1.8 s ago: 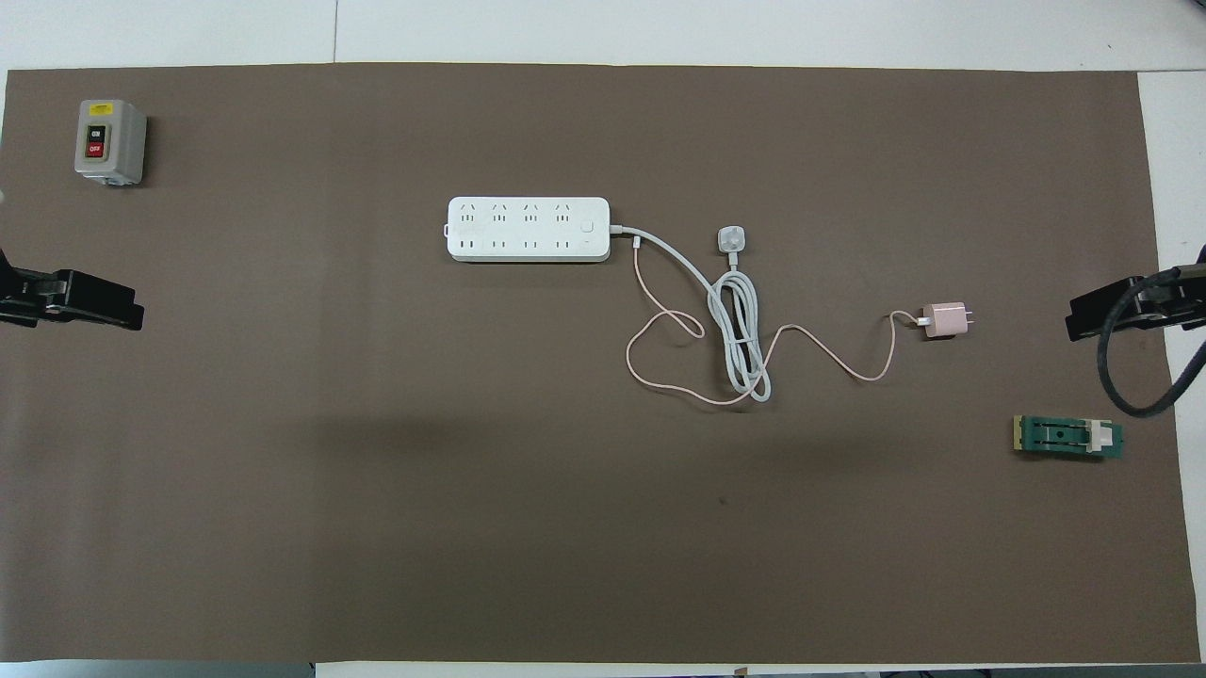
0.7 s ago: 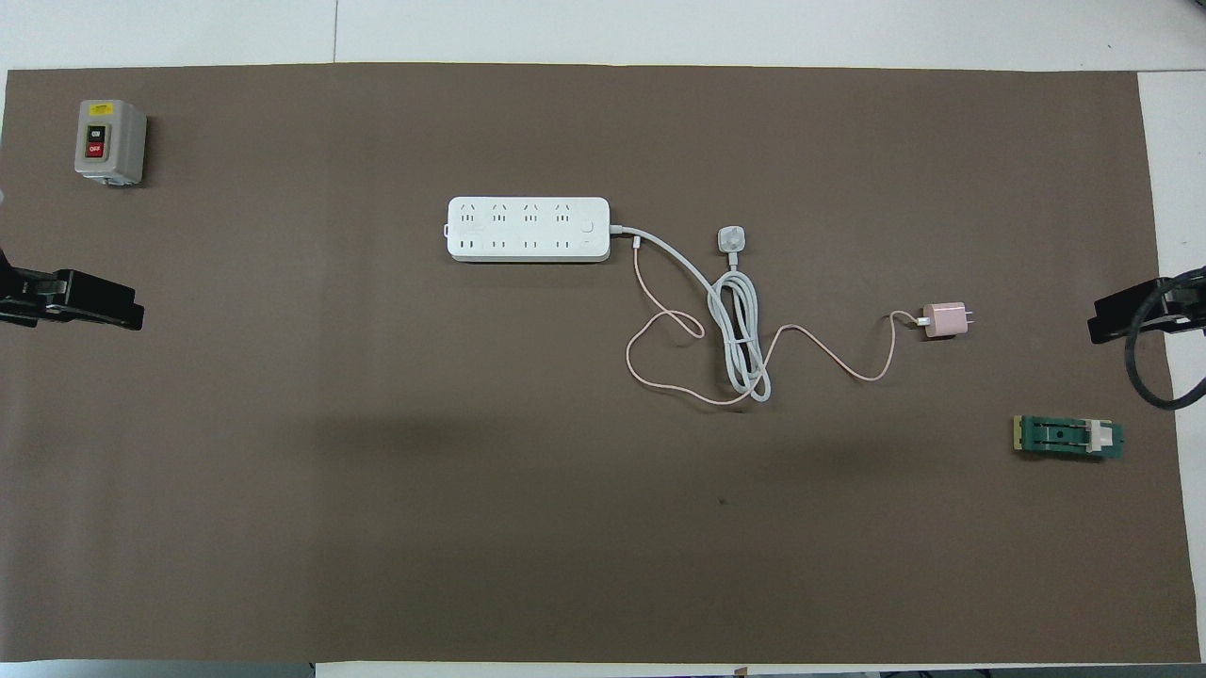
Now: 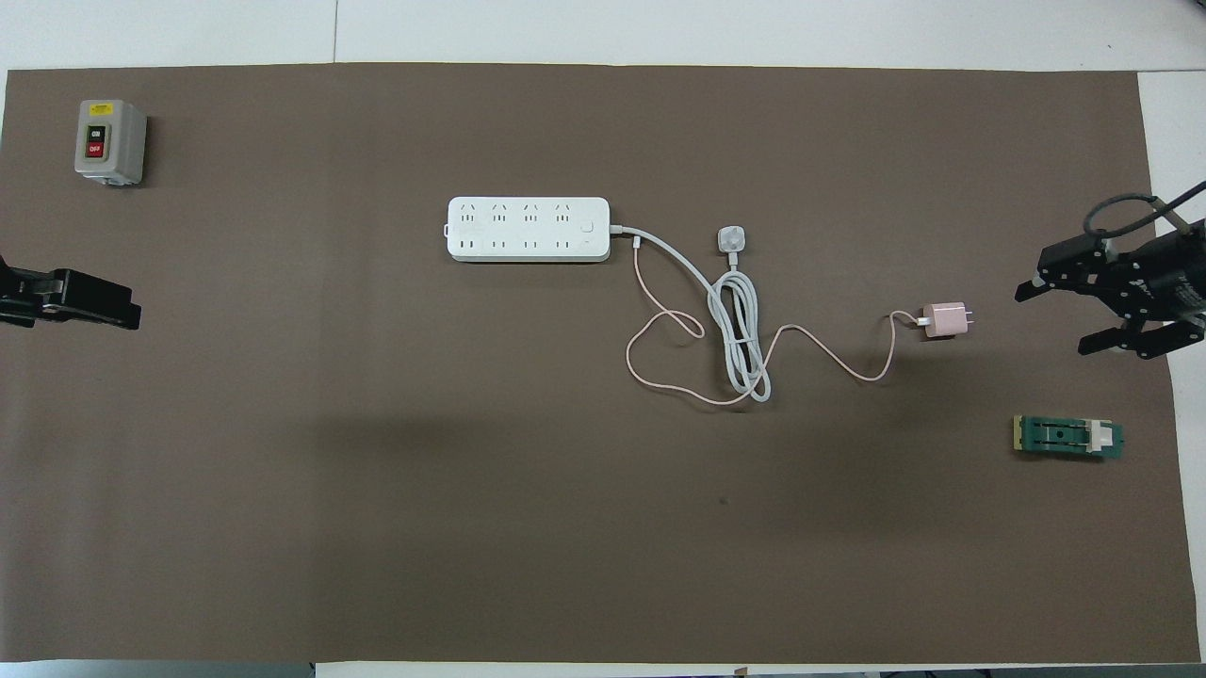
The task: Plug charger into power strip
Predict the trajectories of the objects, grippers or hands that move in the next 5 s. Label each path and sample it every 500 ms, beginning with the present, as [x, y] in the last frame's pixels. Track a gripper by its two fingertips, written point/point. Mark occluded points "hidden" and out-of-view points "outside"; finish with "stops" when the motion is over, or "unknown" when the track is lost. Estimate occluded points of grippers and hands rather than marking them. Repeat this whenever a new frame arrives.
pink charger with cable: [946, 320] [946, 320] [946, 320] [946, 320] [944, 317] [942, 313] [922, 295] [856, 262] [730, 250] [593, 259] [521, 283]
robot's left gripper: [128, 317]/[28, 316] [132, 317]/[33, 316] [146, 301]/[50, 304] [200, 297]/[119, 305] [279, 277]/[240, 303] [340, 240]/[338, 277] [375, 271]/[398, 294] [428, 344]/[458, 362] [433, 322]/[449, 342] [444, 311]/[459, 332] [449, 312]/[464, 332]
robot's right gripper: [1062, 343]/[1006, 290] [983, 334]/[957, 270] [957, 334]/[938, 270] [949, 346]/[930, 284] [946, 338]/[930, 281] [937, 327]/[929, 294] [919, 312]/[910, 279] [832, 273]/[821, 237] [696, 271]/[687, 233] [585, 285]/[579, 246] [522, 309]/[517, 268]

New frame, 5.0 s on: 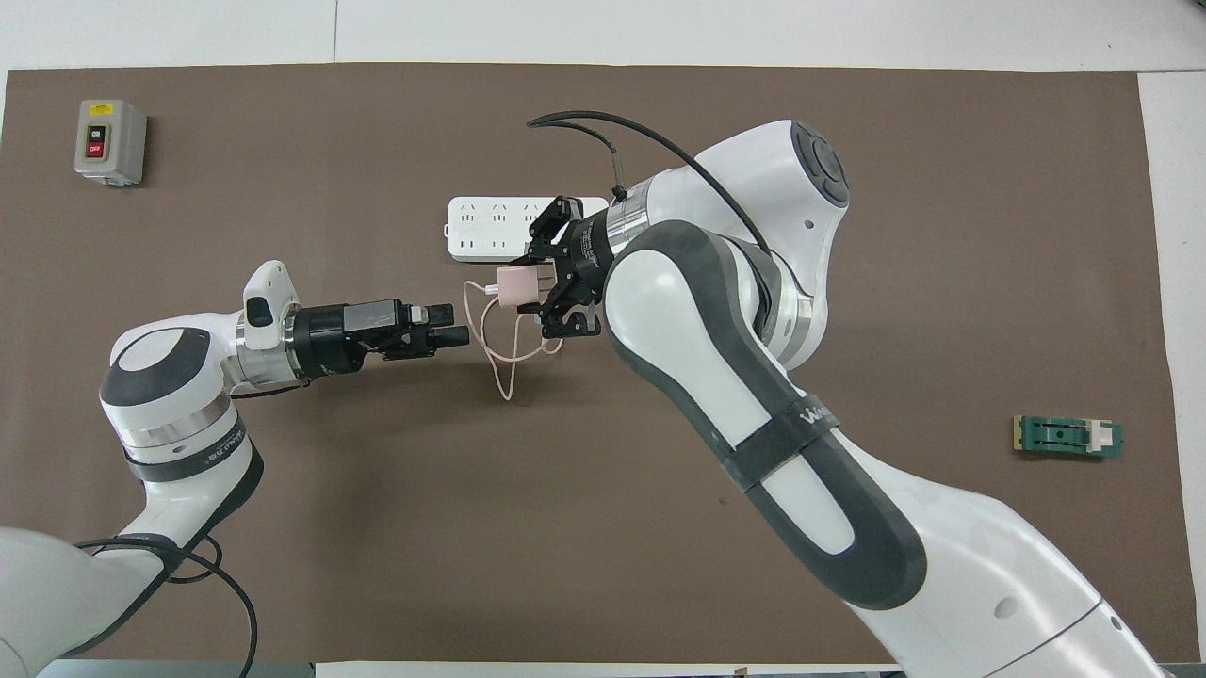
pink charger with cable: [518, 284] [490, 298] [484, 299] [483, 301] [482, 301] [482, 301] [482, 301] [481, 300] [474, 290] [415, 260] [313, 225]
robot's left gripper: [449, 312]/[464, 332] [456, 312]/[471, 330] [459, 316]/[474, 331] [460, 306]/[476, 319] [461, 290]/[479, 304] [462, 293]/[482, 306] [464, 294]/[485, 307] [485, 299]/[491, 304] [483, 297]/[490, 301] [432, 263]/[433, 265] [322, 227]/[311, 233]
robot's right gripper: [522, 309]/[516, 268] [491, 322]/[486, 281] [491, 322]/[486, 281] [490, 324]/[484, 283] [490, 324]/[484, 283] [490, 324]/[484, 283] [487, 323]/[481, 282] [487, 323]/[482, 282] [492, 332]/[486, 267] [551, 295]/[549, 218] [666, 256]/[662, 178]

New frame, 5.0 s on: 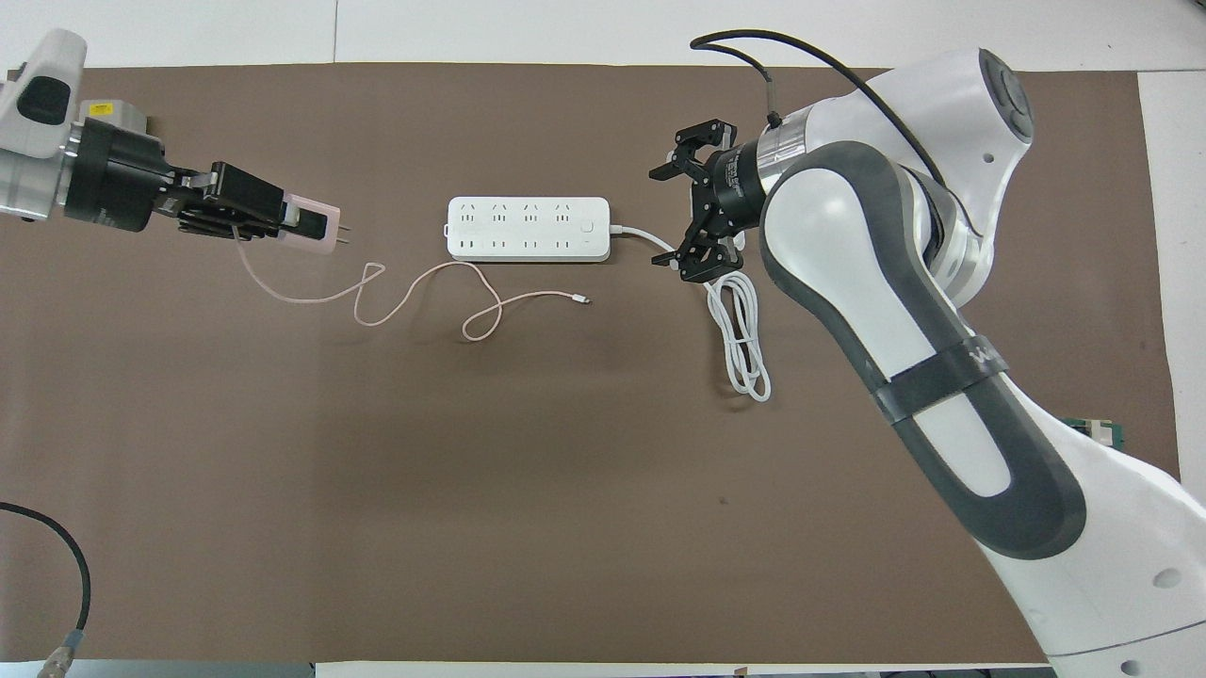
pink charger with cable: [311, 224] [209, 261] [113, 305] [100, 293] [90, 279] [115, 249] [206, 234] [296, 219] [372, 212] [424, 219] [457, 225]
robot's left gripper: [320, 227]/[308, 233] [196, 275]/[173, 278] [127, 308]/[100, 311] [112, 305]/[85, 309] [100, 280]/[71, 286] [127, 235]/[98, 245] [218, 207]/[196, 228] [330, 202]/[320, 228] [444, 210]/[441, 235] [461, 215]/[459, 238] [459, 211]/[458, 234]
robot's right gripper: [668, 256]/[664, 177] [804, 260]/[776, 185] [895, 274]/[837, 221] [1011, 264]/[932, 243] [1139, 272]/[1038, 271] [1180, 321]/[1071, 320] [1169, 327]/[1062, 326] stops

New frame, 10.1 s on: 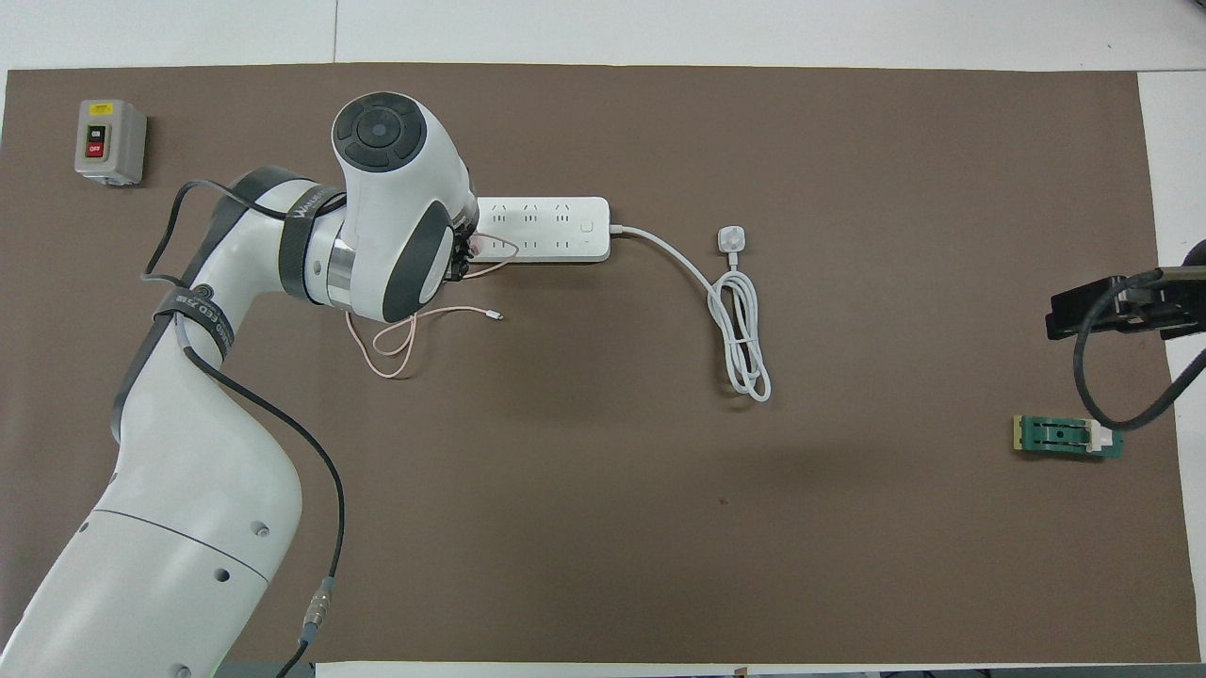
robot's left gripper: [467, 230]/[465, 252] [467, 231]/[466, 253] [457, 229]/[455, 268] [390, 166]/[393, 238] [229, 139]/[204, 216] [80, 173]/[15, 235] [34, 236]/outside [123, 266]/[33, 303] [187, 266]/[98, 296] [160, 321]/[58, 341] [196, 330]/[93, 338]

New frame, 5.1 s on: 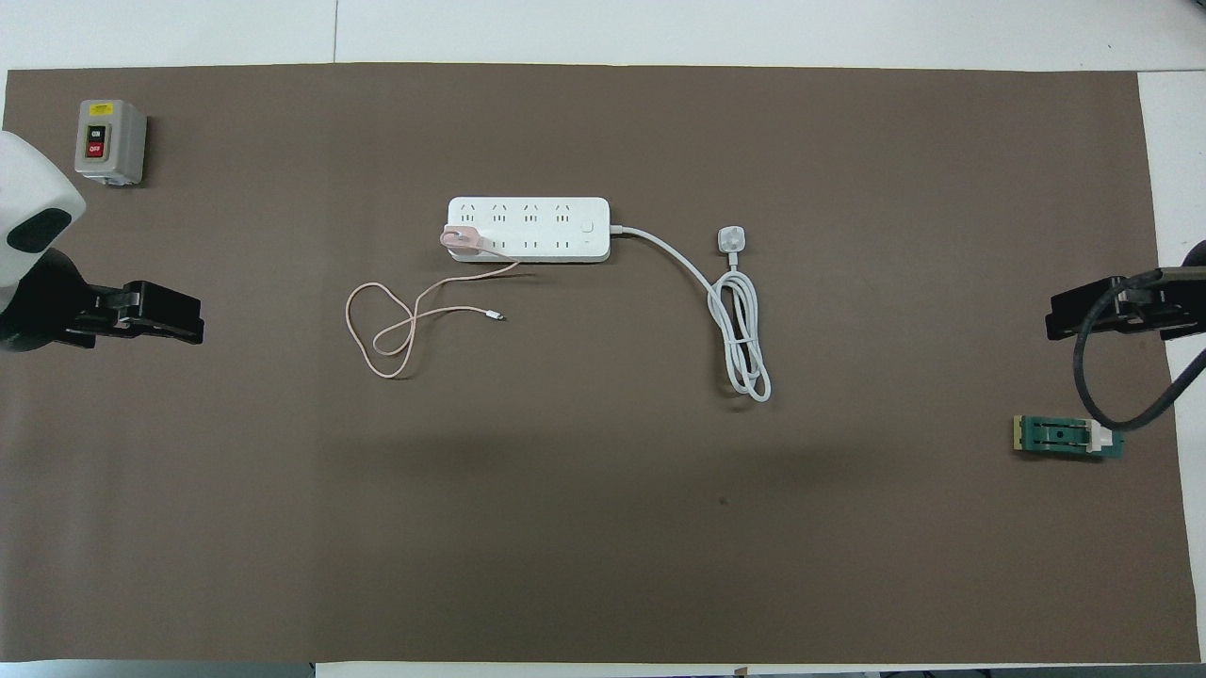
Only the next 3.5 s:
robot's left gripper: [193, 331]/[91, 337] [189, 332]/[87, 335] [187, 331]/[86, 334] [183, 329]/[82, 333] [181, 327]/[79, 331] [183, 326]/[81, 330] [184, 302]/[83, 306] [184, 302]/[83, 306]

